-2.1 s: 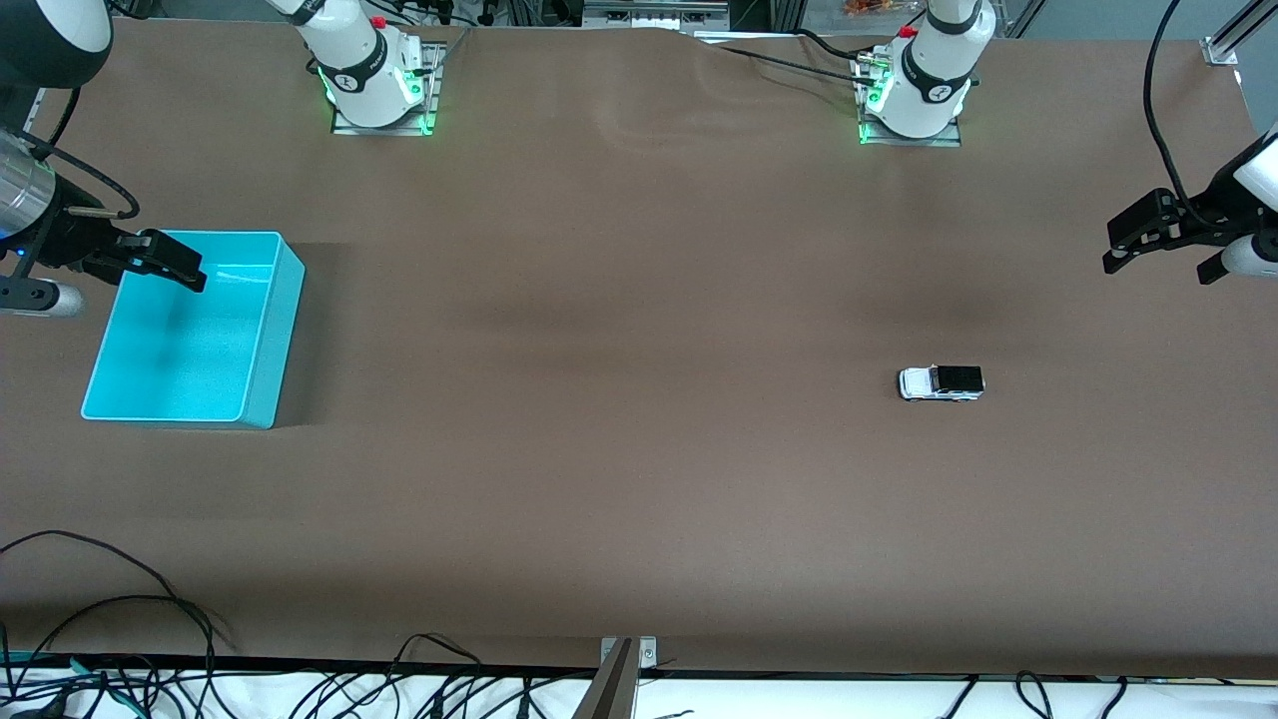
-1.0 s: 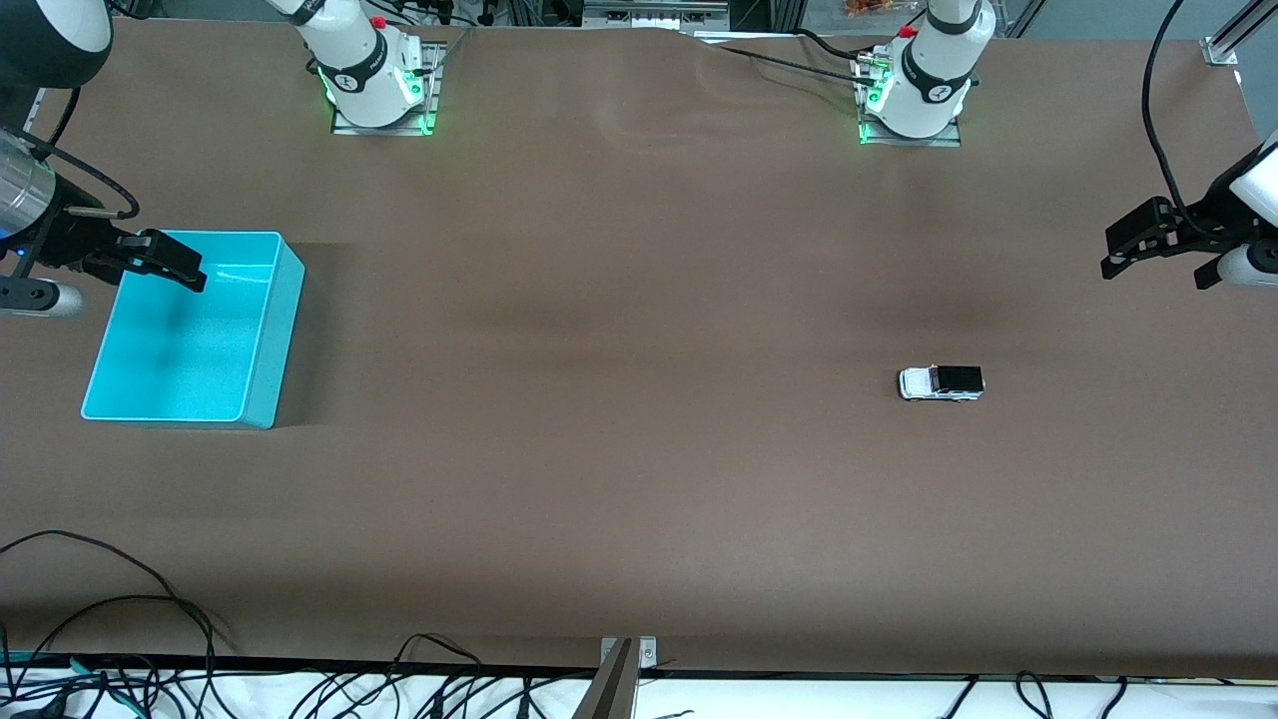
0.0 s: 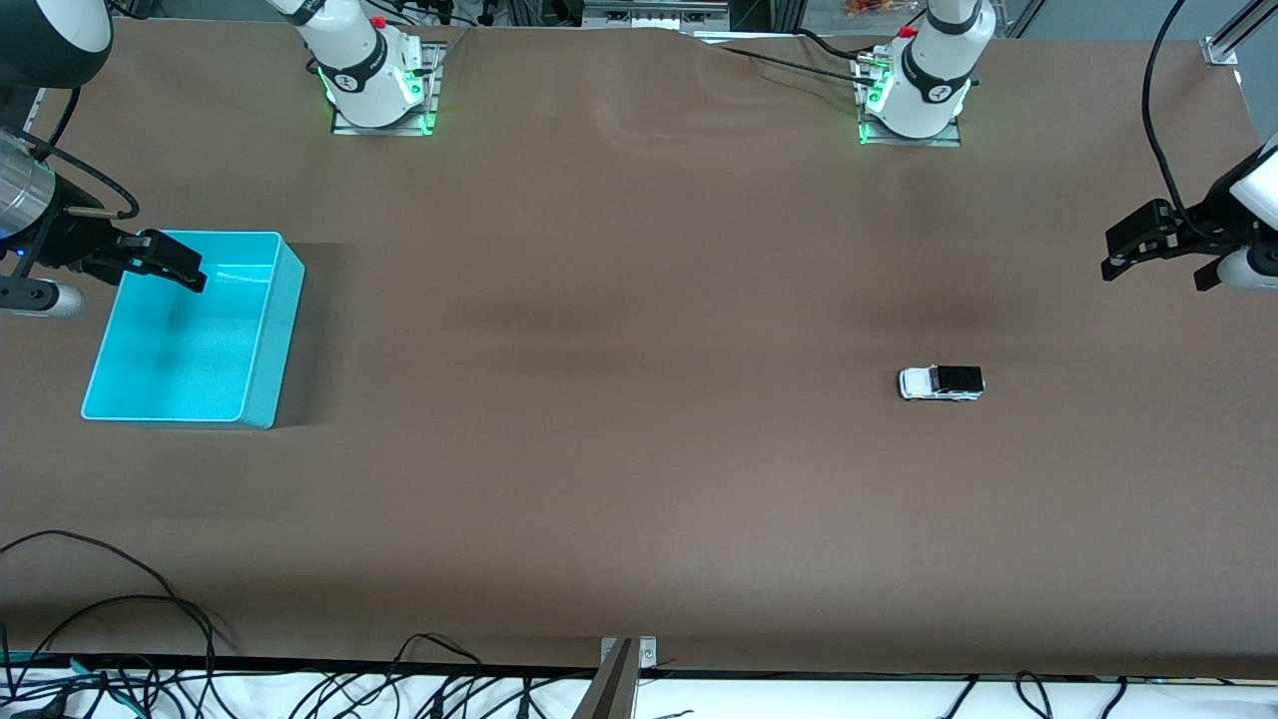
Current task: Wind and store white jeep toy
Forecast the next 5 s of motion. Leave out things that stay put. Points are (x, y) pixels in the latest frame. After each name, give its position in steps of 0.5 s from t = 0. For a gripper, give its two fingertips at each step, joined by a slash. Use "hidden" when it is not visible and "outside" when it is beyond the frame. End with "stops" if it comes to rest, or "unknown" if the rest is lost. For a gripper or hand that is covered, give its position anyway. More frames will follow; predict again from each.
robot's left gripper: (1107, 271)/(1193, 281) (1108, 271)/(1193, 281) (1095, 278)/(1178, 288) (1070, 295)/(1147, 306) (1015, 332)/(1076, 367) (1007, 367)/(1041, 419) (964, 357)/(987, 406) (945, 357)/(961, 406) (938, 364)/(945, 401) (932, 370)/(936, 397) (921, 368)/(923, 396)

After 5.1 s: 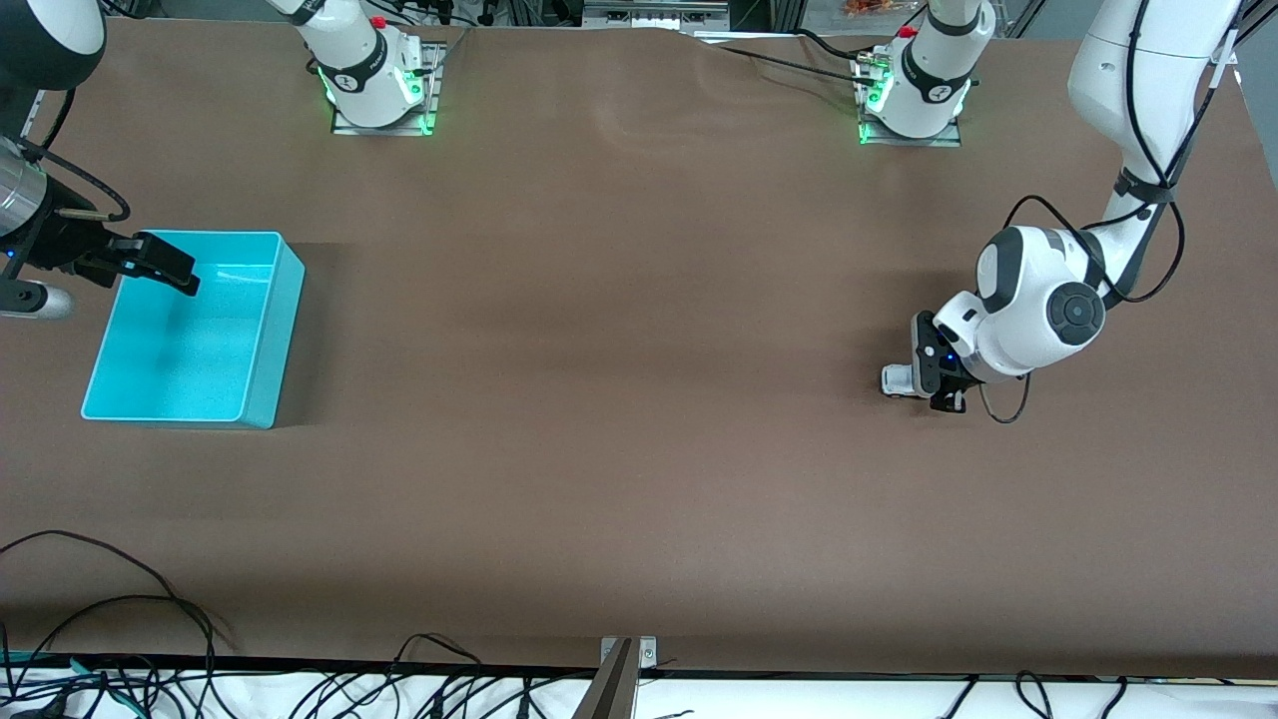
white jeep toy: (925, 379) (927, 379) (964, 382) (1004, 383) (1030, 383) (1033, 383) (1034, 383) (1034, 383) (1038, 383) (1047, 382) (1066, 383)
robot's left gripper: (921, 368)/(923, 396) (926, 368)/(927, 396) (964, 371)/(966, 398) (999, 372)/(1003, 399) (1032, 371)/(1035, 398) (1032, 371)/(1035, 398) (1032, 371)/(1035, 398) (1033, 372)/(1037, 399) (1033, 372)/(1037, 399) (1055, 372)/(1058, 399) (1065, 372)/(1068, 399)

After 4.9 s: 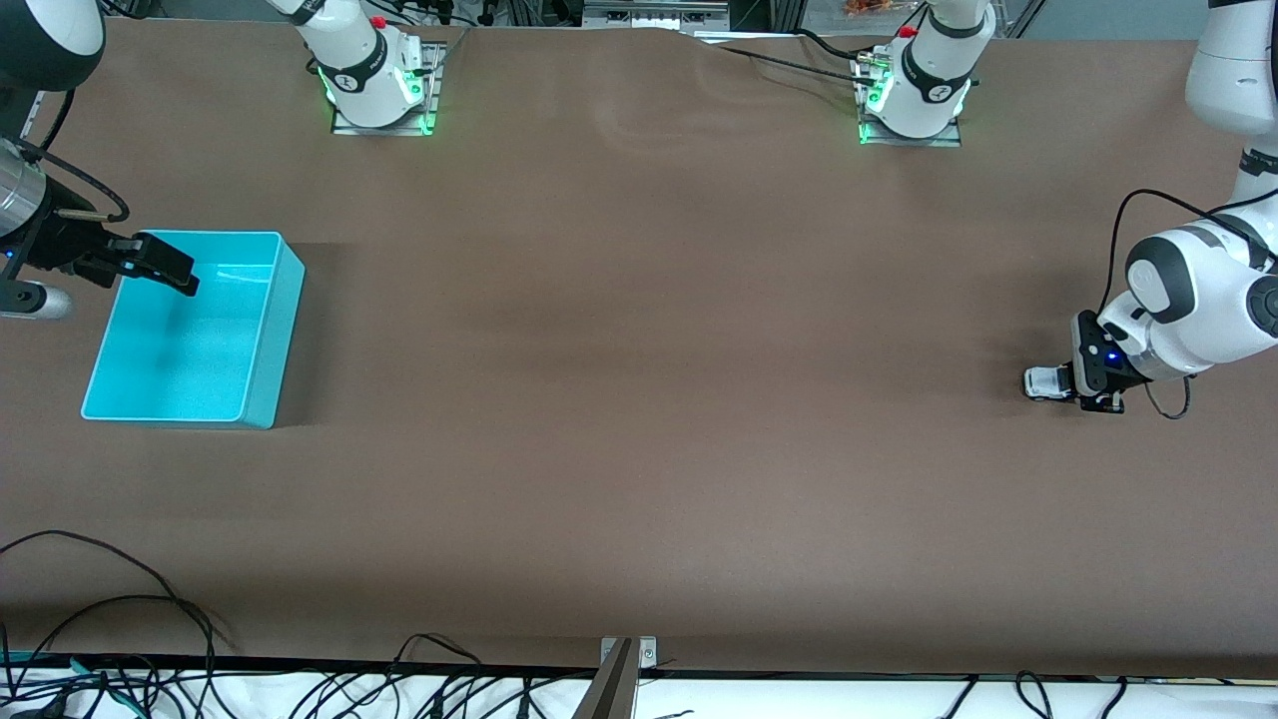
white jeep toy: (1066, 383) (1066, 383) (1066, 383) (1066, 383) (1068, 383) (1073, 383) (1074, 382) (1031, 379) (943, 377) (811, 375) (644, 375)
robot's left gripper: (1065, 372)/(1068, 399) (1065, 372)/(1068, 399) (1065, 372)/(1068, 399) (1065, 372)/(1068, 399) (1065, 372)/(1069, 399) (1071, 372)/(1075, 399) (1068, 361)/(1073, 402) (1091, 357)/(1096, 408) (1124, 344)/(1128, 400) (1125, 328)/(1142, 391) (1094, 297)/(1136, 356)

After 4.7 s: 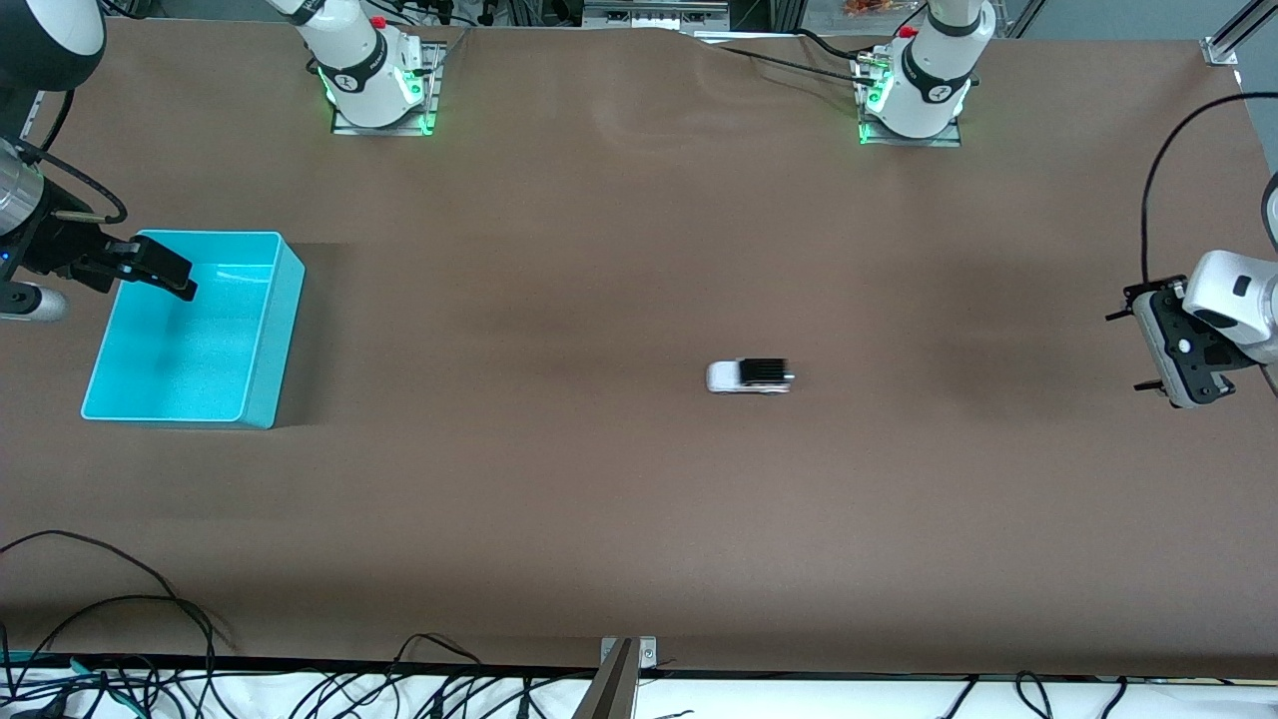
white jeep toy: (751, 375) (573, 375) (397, 377) (317, 379) stops
robot's left gripper: (1113, 319)/(1139, 382) (1075, 293)/(1127, 347) (1061, 267)/(1131, 312) (1015, 224)/(1093, 261) (1018, 205)/(1104, 231) (1036, 208)/(1119, 223) (1065, 226)/(1147, 236) (1064, 233)/(1145, 240) (1061, 233)/(1142, 241) (1058, 233)/(1139, 240) (1051, 237)/(1130, 238)
robot's right gripper: (112, 285)/(188, 292) (113, 285)/(189, 292) (116, 287)/(191, 293) (118, 287)/(193, 294) (133, 292)/(207, 298) (142, 315)/(216, 296) (182, 367)/(231, 318) (249, 401)/(268, 345) (289, 399)/(301, 347) (308, 399)/(314, 354) (319, 393)/(322, 366)

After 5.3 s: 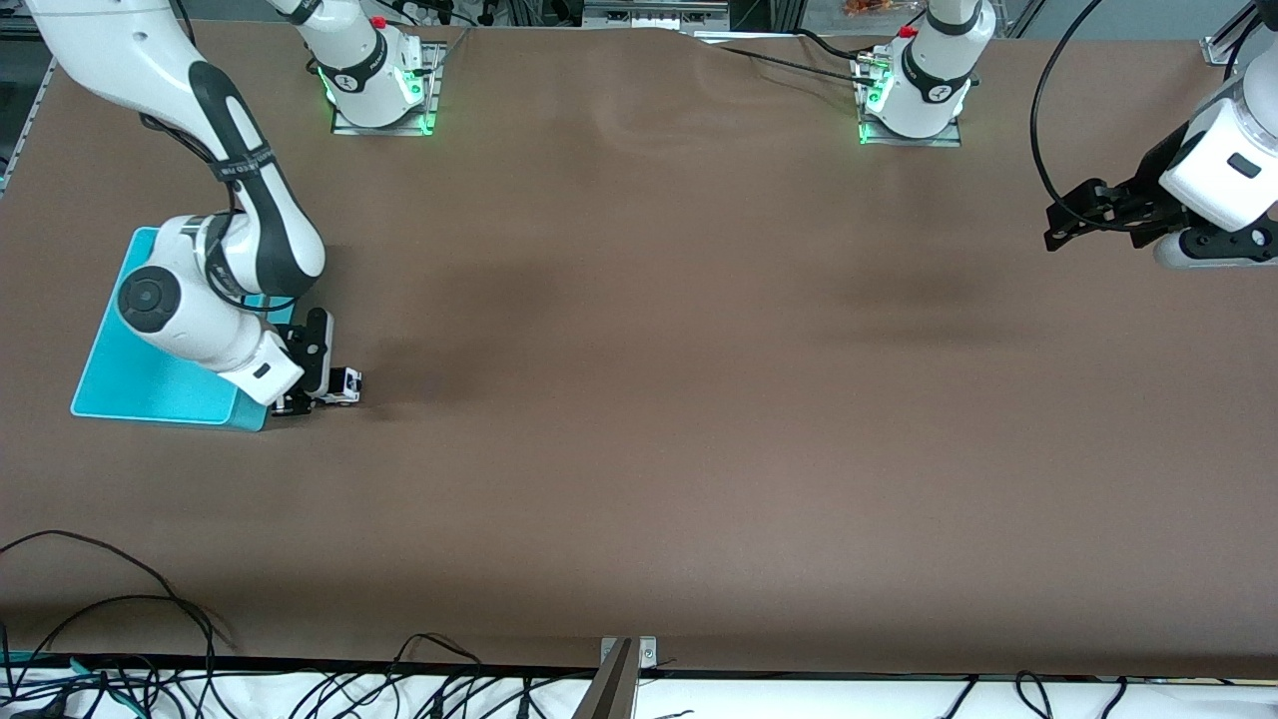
white jeep toy: (322, 385) (270, 375) (186, 332) (184, 310) (198, 298) (208, 298) stops
robot's left gripper: (1051, 241)/(1130, 239) (1051, 243)/(1129, 241) (1055, 243)/(1134, 241) (1055, 243)/(1135, 241) (1056, 243)/(1135, 241) (1055, 243)/(1135, 241) (1054, 242)/(1133, 240) (1043, 238)/(1123, 237) (1041, 236)/(1121, 236) (1039, 234)/(1119, 234) (1031, 216)/(1110, 217)
robot's right gripper: (317, 401)/(320, 373) (258, 393)/(261, 361) (173, 346)/(179, 313) (180, 325)/(185, 296) (197, 312)/(201, 284) (208, 310)/(212, 283) (188, 329)/(194, 278) (133, 332)/(149, 273) (100, 337)/(146, 283) (110, 318)/(177, 283) (118, 297)/(197, 288)

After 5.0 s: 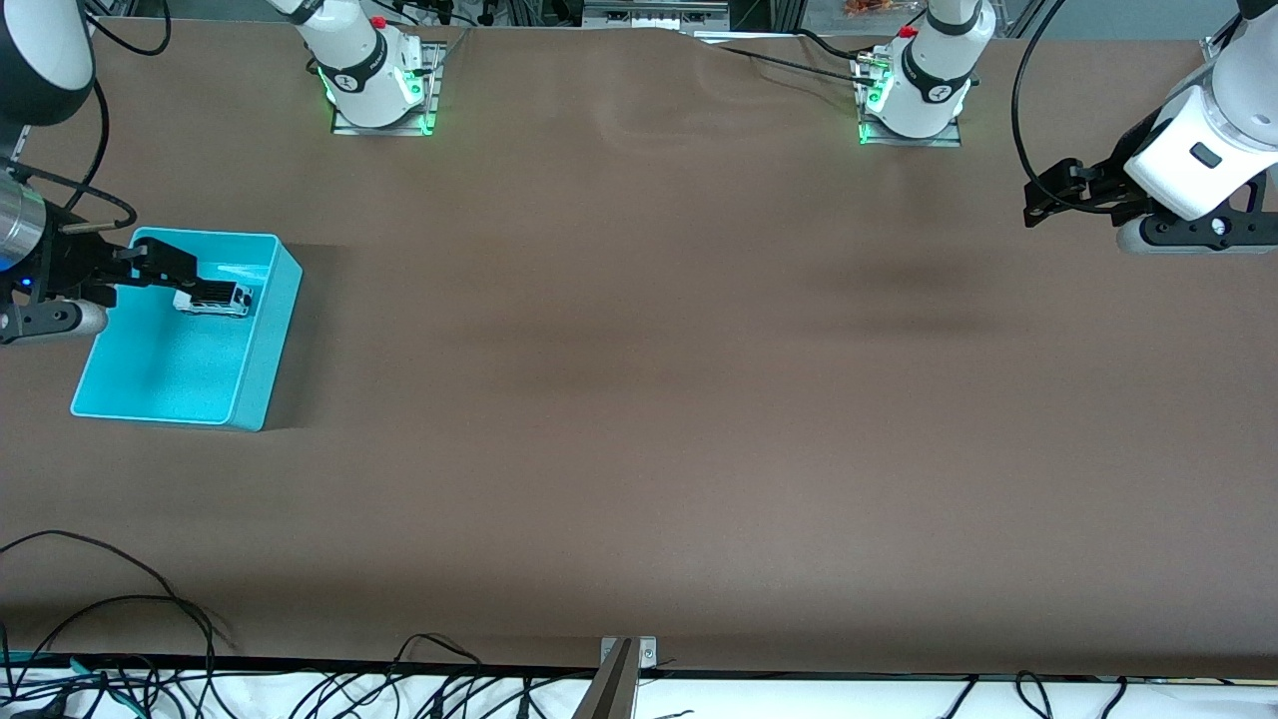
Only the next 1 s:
robot's right gripper: (118, 297)/(197, 288) (115, 269)/(194, 270) (114, 264)/(193, 266)

